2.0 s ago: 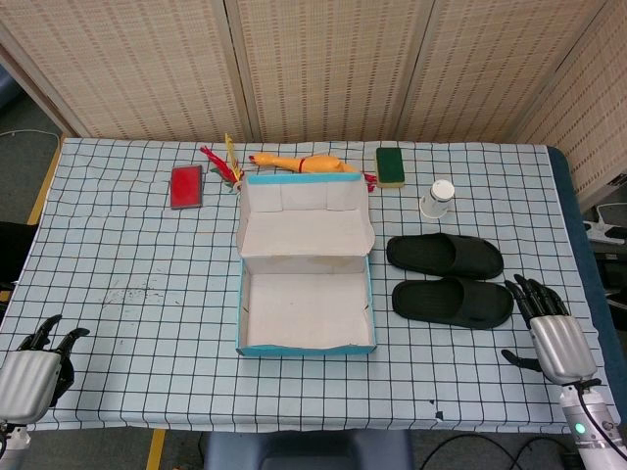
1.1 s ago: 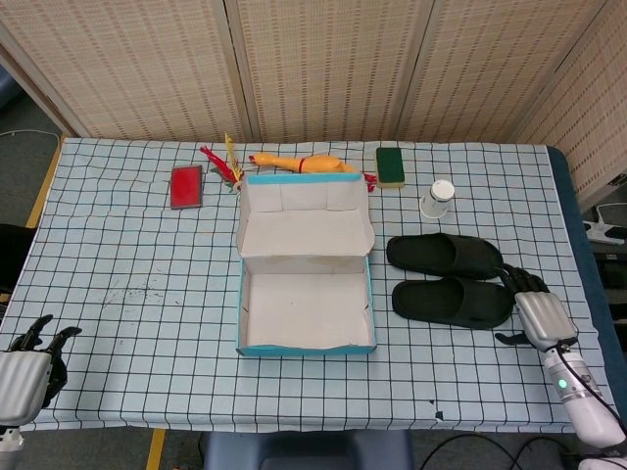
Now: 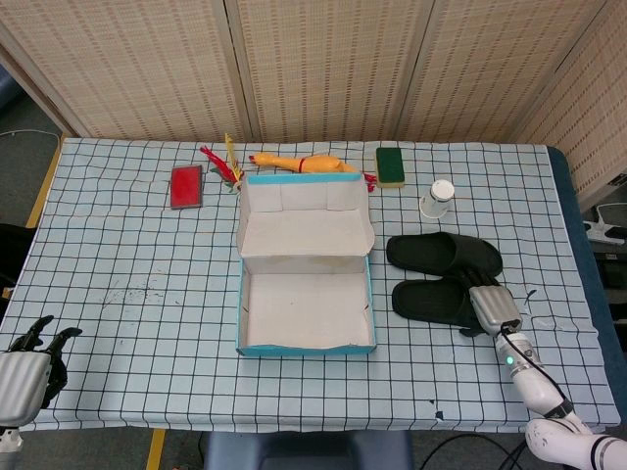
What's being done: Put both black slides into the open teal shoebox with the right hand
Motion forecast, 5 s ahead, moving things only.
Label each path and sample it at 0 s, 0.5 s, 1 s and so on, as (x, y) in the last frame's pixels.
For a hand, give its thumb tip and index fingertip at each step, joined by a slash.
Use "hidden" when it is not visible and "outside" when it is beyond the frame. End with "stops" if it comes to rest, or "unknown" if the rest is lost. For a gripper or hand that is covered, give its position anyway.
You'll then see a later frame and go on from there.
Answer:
black slide sandal: (453, 303) (455, 304) (458, 306) (449, 309) (374, 315) (319, 313) (306, 311) (314, 316) (321, 322) (316, 326) (316, 326)
open teal shoebox: (306, 265) (306, 265) (306, 265) (306, 265) (306, 265) (306, 266) (309, 267) (314, 268) (319, 272) (313, 276) (313, 276)
right robot hand: (459, 331)/(458, 272) (462, 329)/(458, 276) (466, 331)/(460, 280) (462, 338)/(451, 279) (397, 341)/(378, 285) (342, 337)/(321, 283) (322, 336)/(305, 283) (328, 340)/(311, 290) (335, 345)/(317, 292) (340, 338)/(315, 278) (377, 313)/(362, 251)

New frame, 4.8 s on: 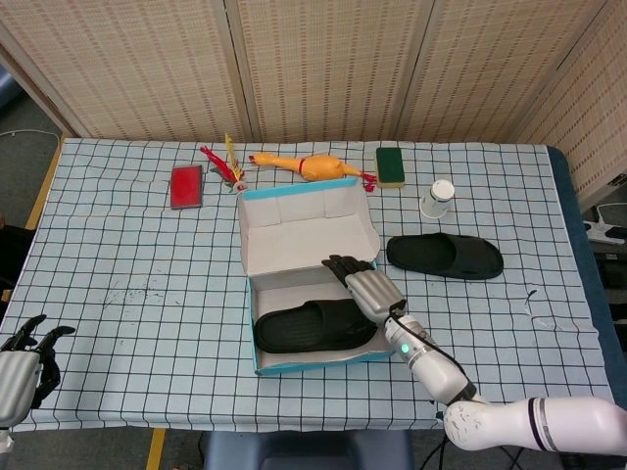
black slide sandal: (445, 256) (445, 256) (445, 256) (445, 256) (445, 256) (445, 256) (448, 252) (427, 250) (373, 264) (324, 273) (298, 280)
right robot hand: (350, 323)/(322, 261) (417, 299)/(421, 236) (435, 286)/(437, 225) (444, 277)/(443, 220) (439, 277)/(439, 223) (440, 279)/(440, 226) (443, 275)/(443, 226) (427, 282)/(425, 229) (384, 303)/(373, 246) (343, 304)/(322, 253) (319, 307)/(293, 260)

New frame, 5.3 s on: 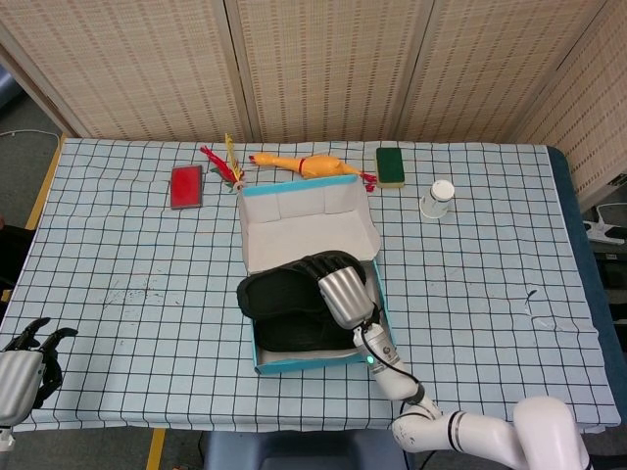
black slide sandal: (316, 325) (320, 324) (333, 325) (339, 324) (337, 324) (338, 325) (338, 327) (338, 327) (338, 327) (338, 327) (333, 320)
black slide sandal: (302, 283) (312, 284) (327, 291) (336, 295) (333, 296) (334, 295) (331, 292) (331, 291) (331, 291) (330, 288) (327, 281)
right robot hand: (319, 308)/(295, 264) (325, 311)/(303, 267) (332, 316)/(315, 272) (335, 318)/(321, 272) (334, 318)/(317, 269) (336, 318)/(315, 261) (339, 314)/(315, 258) (345, 310)/(319, 261) (371, 307)/(366, 271) (357, 304)/(346, 273) (349, 299)/(340, 271)

